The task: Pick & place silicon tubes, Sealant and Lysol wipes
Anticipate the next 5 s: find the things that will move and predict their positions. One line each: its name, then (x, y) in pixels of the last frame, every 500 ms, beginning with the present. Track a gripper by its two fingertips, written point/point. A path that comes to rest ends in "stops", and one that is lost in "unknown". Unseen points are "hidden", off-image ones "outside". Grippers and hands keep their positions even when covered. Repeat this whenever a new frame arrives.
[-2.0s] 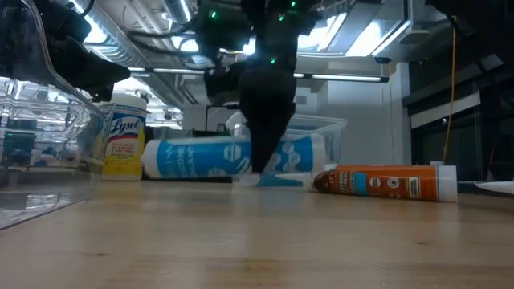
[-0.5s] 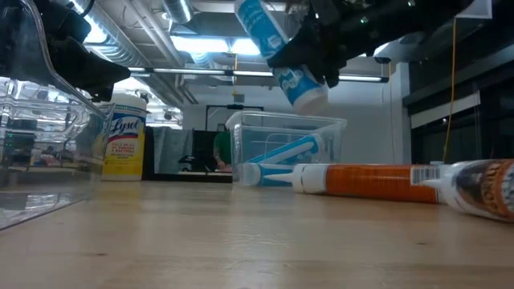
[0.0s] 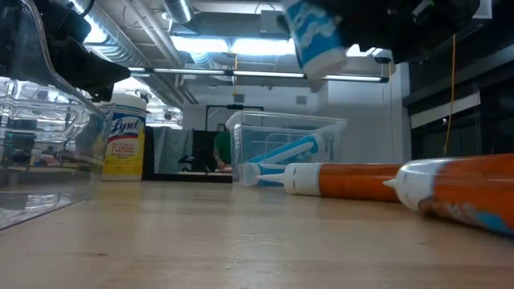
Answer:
blue and white silicone tube: (309, 20) (338, 4) (307, 12) (278, 28) (273, 36) (273, 51) (285, 72) (291, 86) (291, 105) (292, 118) (293, 132)
orange sealant tube: (374, 182) (367, 183) (361, 183) hidden (342, 186) (334, 188) (326, 189) stops
orange sealant tube: (486, 194) (452, 199) (392, 209) (235, 208) (67, 187) (52, 185) (50, 185) stops
clear bin with handles: (36, 132) (36, 132) (36, 132) (36, 132) (31, 133) (24, 135) stops
robot's right gripper: outside/(278, 18) outside outside (263, 39)/(267, 52) (263, 45)/(269, 56) (265, 71)/(271, 71) (296, 94)/(296, 88) (300, 103)/(299, 96) (305, 119)/(300, 115) (305, 126)/(300, 124) (310, 139)/(303, 138)

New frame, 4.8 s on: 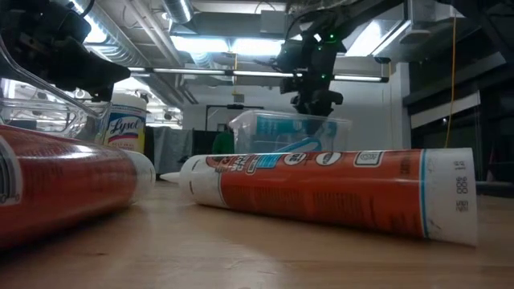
blue and white silicone tube: (293, 126) (292, 140) (292, 149) (292, 149) (293, 149) (293, 149) (314, 150) (348, 150) (383, 150) (396, 151) (398, 152)
translucent plastic tub: (290, 149) (291, 149) (292, 149) (292, 149) (292, 149) (292, 149) (312, 150) (347, 151) (381, 152) (394, 154) (396, 154)
blue and white silicone tube: (284, 155) (286, 155) (287, 155) (287, 155) (287, 155) (287, 155) (308, 155) (343, 154) (379, 153) (391, 153) (393, 153)
robot's right gripper: (309, 136)/(303, 135) (310, 140)/(301, 139) (310, 140)/(301, 137) (299, 110)/(293, 111) (323, 96)/(313, 103) (318, 124)/(309, 126) (334, 140)/(333, 140) (361, 138)/(360, 139) (418, 138)/(417, 139) (434, 141)/(432, 141) (421, 127)/(416, 125)

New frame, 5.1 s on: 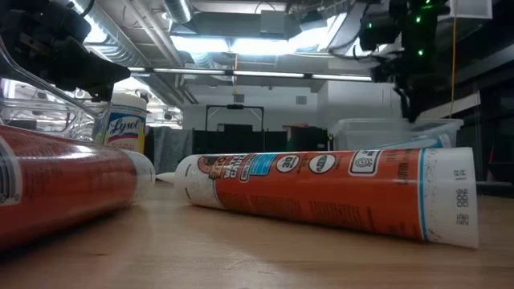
robot's left gripper: (129, 75)/(129, 74) (129, 75)/(129, 74) (129, 75)/(129, 74) (129, 75)/(129, 74) (125, 69)/(125, 68) (110, 14)/(108, 11) (82, 36)/(60, 16) (71, 97)/(58, 91) (56, 119)/(44, 115) (81, 93)/(74, 91) (60, 103)/(53, 100)
robot's right gripper: (412, 124)/(407, 121) (358, 94)/(354, 94) (306, 65)/(292, 76) outside outside outside outside/(258, 17) (265, 0)/(260, 21) (266, 1)/(261, 21) (266, 2)/(261, 21) (269, 5)/(263, 25)

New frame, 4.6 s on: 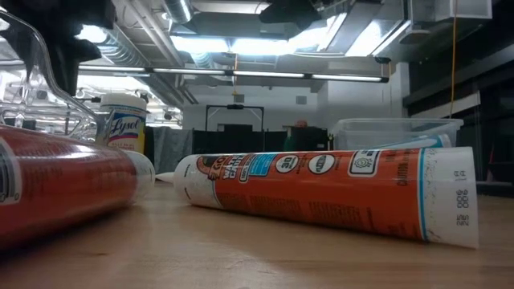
orange sealant tube: (321, 190) (321, 190) (321, 190) (335, 190) (356, 190) hidden (418, 184) (434, 183) (442, 182) stops
orange sealant tube: (47, 185) (47, 185) (47, 185) (140, 192) (281, 203) (398, 196) (450, 193) (478, 189) (504, 188) (512, 188) (512, 188)
clear bin with handles: (34, 133) (34, 133) (34, 133) (57, 135) (91, 138) (162, 143) (187, 144) stops
robot's left gripper: (74, 97)/(67, 95) (53, 108)/(45, 106) (47, 121)/(41, 120) (71, 128)/(71, 128) (142, 131)/(142, 131) (198, 132)/(198, 132) (205, 81)/(205, 80) (184, 47)/(184, 45) (154, 58)/(153, 57) (143, 60)/(143, 60) (130, 89)/(130, 89)
robot's right gripper: (266, 2)/(261, 22) (269, 5)/(263, 25) (269, 5)/(263, 25) (269, 6)/(264, 25) (274, 12)/(268, 30) (277, 16)/(271, 34) (279, 18)/(271, 35) (279, 18)/(271, 35) (274, 14)/(268, 32) (277, 22)/(278, 44) (348, 68)/(355, 74)

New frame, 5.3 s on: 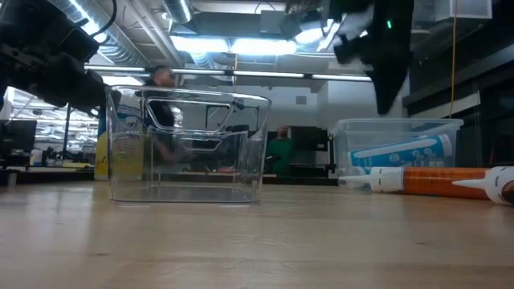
orange sealant tube: (442, 182) (442, 182) (442, 182) (442, 182) (442, 182) (442, 182) (442, 182) (438, 182) (420, 177) (382, 162) (323, 131)
orange sealant tube: (512, 188) (512, 188) (512, 188) (511, 188) (506, 188) (495, 189) (482, 190) (460, 192) (428, 193) (374, 194) (311, 194)
clear bin with handles: (187, 144) (187, 144) (187, 144) (187, 144) (187, 144) (187, 144) (187, 144) (187, 144) (187, 144) (185, 144) (176, 144)
robot's right gripper: (381, 115)/(385, 113) (404, 153)/(407, 147) (407, 147)/(409, 141) (426, 163)/(428, 154) (440, 168)/(442, 160) (444, 176)/(444, 167) (436, 183)/(439, 178) (436, 203)/(441, 199) (427, 203)/(430, 201) (367, 183)/(372, 186) (302, 143)/(310, 150)

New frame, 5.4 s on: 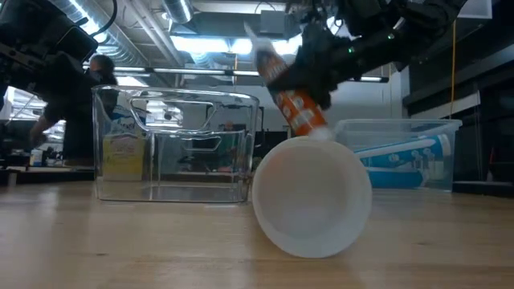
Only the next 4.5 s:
orange sealant tube: (291, 90) (308, 42) (291, 44) (274, 46) (272, 50) (236, 41) (215, 63) (212, 83) (210, 110) (221, 130)
robot's right gripper: (269, 92)/(274, 103) (292, 4)/(273, 26) (268, 26)/(261, 47) (247, 32)/(254, 51) (254, 41)/(265, 61) (226, 23)/(240, 44) (200, 55)/(218, 72) (193, 77)/(213, 94) (192, 106)/(214, 121) (201, 121)/(223, 134)

